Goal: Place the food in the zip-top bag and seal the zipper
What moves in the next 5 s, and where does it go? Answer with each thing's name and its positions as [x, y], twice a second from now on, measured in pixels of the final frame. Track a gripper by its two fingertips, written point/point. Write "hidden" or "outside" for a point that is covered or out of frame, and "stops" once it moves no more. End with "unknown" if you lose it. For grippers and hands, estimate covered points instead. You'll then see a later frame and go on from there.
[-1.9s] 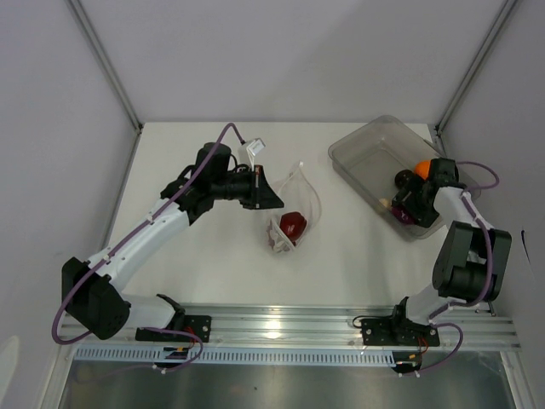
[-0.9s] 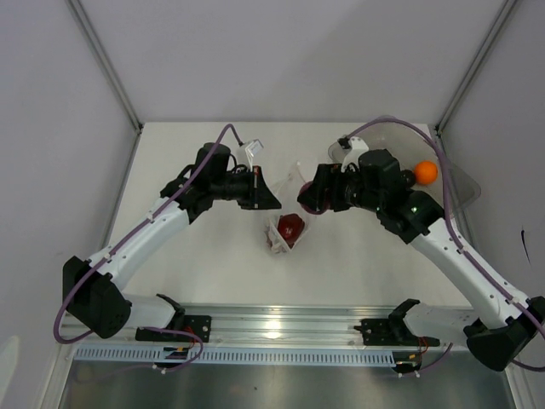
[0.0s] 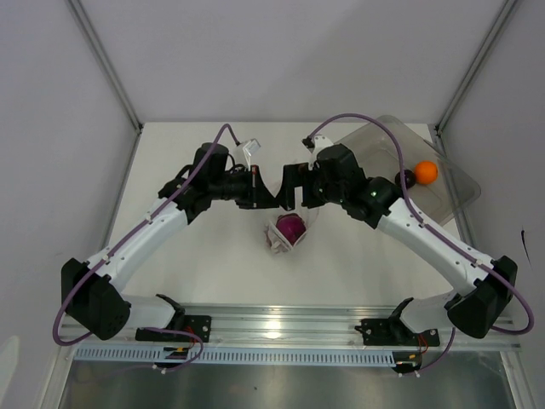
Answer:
purple onion: [290, 227] [290, 227] [291, 228] [293, 233] [294, 235] [295, 235] [295, 235] [295, 236] [295, 236] [295, 237] [291, 235]
orange: [426, 172] [426, 172] hidden [424, 174] [424, 174] [425, 175] [426, 176] [426, 177] [436, 168] [363, 165] [313, 192]
robot's right gripper: [277, 199]/[305, 193] [318, 164]/[348, 166] [395, 148]/[420, 166] [411, 163]/[431, 182] [422, 165]/[439, 186] [422, 164]/[438, 184] [423, 166]/[438, 184] [424, 168]/[437, 184] [435, 159]/[449, 177] [357, 153]/[377, 166] [304, 191]/[325, 189]

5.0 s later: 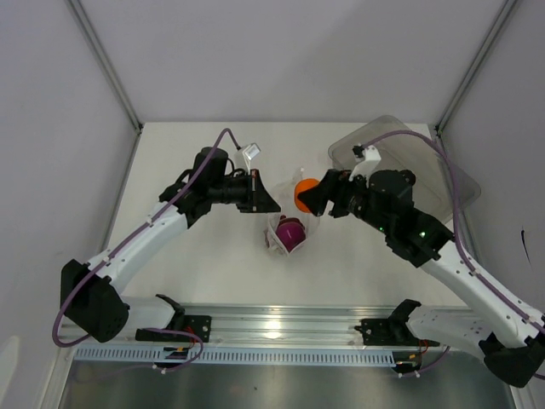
dark red apple: [289, 231] [289, 231] [289, 232] [288, 232] [287, 232] [287, 231] [286, 242] [281, 247] stops
orange: [308, 195] [302, 201] [297, 206] [292, 209] [286, 205] [285, 205] [276, 218] [267, 223] [266, 222] [269, 223] [270, 224]
robot's right gripper: [300, 194]/[321, 191] [283, 212]/[305, 206] [283, 208]/[312, 201] [287, 197]/[317, 191] [304, 219]/[326, 217] [308, 228]/[308, 228] [313, 207]/[314, 207] [303, 201]/[322, 201] [370, 158]/[400, 171] [403, 165]/[426, 184] [399, 166]/[418, 185]

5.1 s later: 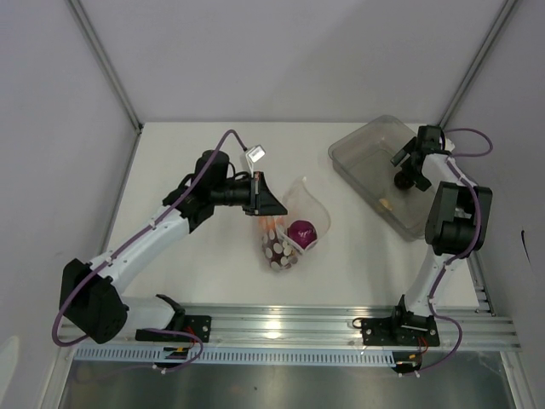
dark round fruit: [404, 179] [403, 178] [402, 176] [385, 171] [331, 173] [306, 204] [299, 210] [291, 212] [288, 221] stops
robot's right gripper: [398, 166]/[417, 184] [397, 169]/[415, 186] [399, 170]/[411, 181] [391, 156]/[404, 168] [319, 170]/[337, 173] [297, 200]/[316, 199] [290, 206]/[308, 206] [280, 207]/[305, 207] [289, 196]/[315, 196] [360, 163]/[384, 174] [389, 171]/[409, 189]

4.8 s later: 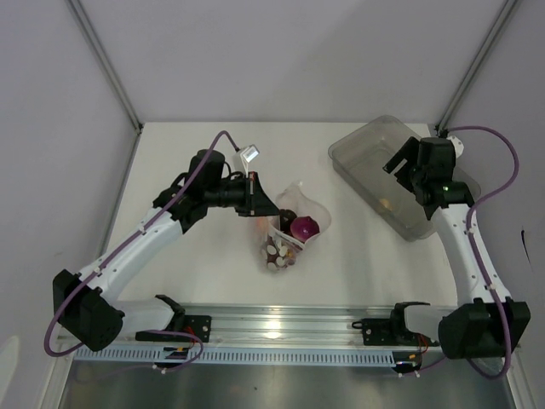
small beige garlic: [385, 204] [385, 204] [385, 204] [385, 203] [382, 202] [389, 193] [352, 186] [305, 211] hidden [290, 209] [290, 209]
robot's right gripper: [389, 164]/[411, 181] [380, 187]/[399, 204] [373, 191]/[391, 207] [371, 196]/[387, 211] [376, 199]/[386, 208] [386, 188]/[395, 194] [351, 179]/[361, 184] [301, 207]/[311, 207] [281, 212]/[302, 209] [303, 210]/[322, 206] [324, 224]/[334, 222]

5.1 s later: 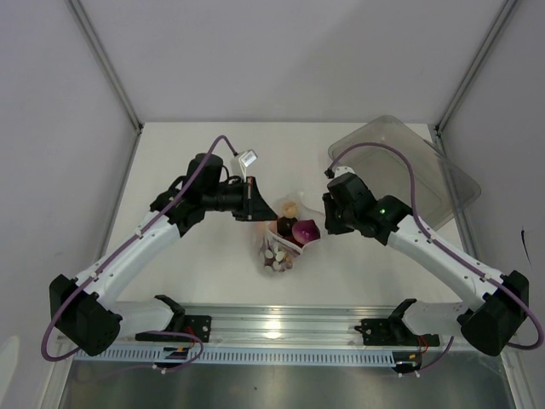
clear dotted zip-top bag: [291, 231] [295, 233] [290, 262] [288, 257] [287, 254] [286, 254] [287, 254] [288, 260] [282, 277] [276, 288] [272, 296]
dark red apple: [290, 245] [295, 250] [291, 272] [292, 273] [293, 273] [292, 272] [293, 272] [291, 276] [280, 291] [271, 302] [265, 312]
purple onion: [306, 232] [300, 231] [292, 252] [289, 246] [287, 243] [286, 242] [287, 243] [291, 244] [291, 261] [290, 275] [286, 282]
orange: [271, 227] [288, 226] hidden hidden hidden hidden hidden [295, 233] hidden hidden hidden
dark round fruit: [287, 227] hidden hidden hidden hidden hidden hidden [303, 257] [301, 276] [300, 291] [297, 301]
small beige garlic: [290, 210] [297, 210] [294, 232] [290, 229] [287, 227] [286, 227] [289, 227] [299, 234] [306, 256] [311, 271] [307, 278]
robot's left gripper: [277, 217]/[277, 217] [282, 223]/[282, 223] [287, 243]/[287, 243] [281, 249]/[286, 256] [283, 254]/[294, 271] [276, 247]/[292, 261] [284, 253]/[288, 256] [286, 259]/[286, 259] [276, 274]/[276, 274] [270, 285]/[270, 285] [261, 292]/[261, 292]
robot's right gripper: [327, 225]/[331, 224] [321, 232]/[321, 232] [299, 250]/[299, 250] [293, 240]/[293, 240] [289, 239]/[289, 239] [290, 238]/[290, 238] [288, 235]/[290, 237] [294, 216]/[319, 226] [321, 221]/[340, 218] [323, 246]/[332, 229] [327, 255]/[333, 235]

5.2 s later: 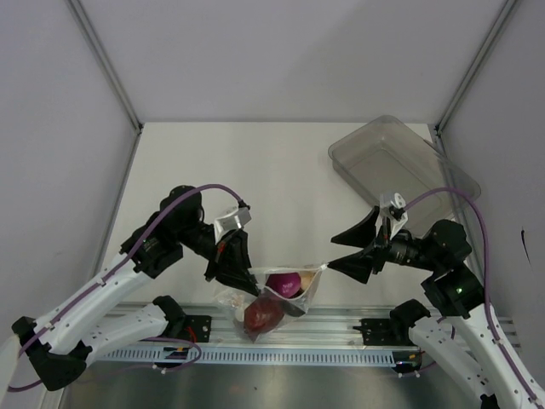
clear dotted zip-top bag: [270, 299] [270, 298] [270, 297] [282, 291] [314, 277] [303, 271] [297, 273] [297, 274] [290, 276] [285, 277] [284, 278]
dark red apple: [263, 315] [263, 315] [264, 313] [272, 304] [290, 282] [278, 276] [272, 278] [271, 278] [266, 282] [263, 284] [262, 285]
purple onion: [284, 284] [284, 283] [285, 282] [287, 280] [287, 275] [280, 268] [276, 273] [274, 274] [272, 275] stops
orange: hidden hidden hidden hidden [342, 283] [331, 280] [326, 277] [325, 279] [320, 283] [317, 286] [317, 287]
dark round fruit: [295, 305] [295, 306] [297, 305] [305, 299] [314, 285] [303, 280] [299, 278] [296, 278] [293, 282] stops
small beige garlic: [306, 280] [307, 281] [308, 282] [319, 283] [331, 275] [320, 271] [317, 270] [316, 271] [312, 273] [310, 275] [310, 277]
robot's left gripper: [260, 292]/[260, 292] [261, 289]/[261, 289] [261, 287]/[261, 287] [267, 271]/[266, 273] [271, 247]/[273, 263] [281, 232]/[284, 264] [290, 233]/[294, 263] [287, 253]/[289, 258] [285, 260]/[285, 260] [284, 265]/[284, 265] [286, 267]/[286, 267]
robot's right gripper: [327, 261]/[331, 239] [314, 274]/[309, 251] [312, 282]/[304, 263] [303, 269]/[303, 269] [296, 258]/[296, 258] [294, 246]/[294, 246] [294, 252]/[294, 252] [293, 247]/[293, 247] [296, 240]/[313, 236] [299, 253]/[302, 248] [294, 252]/[294, 252]

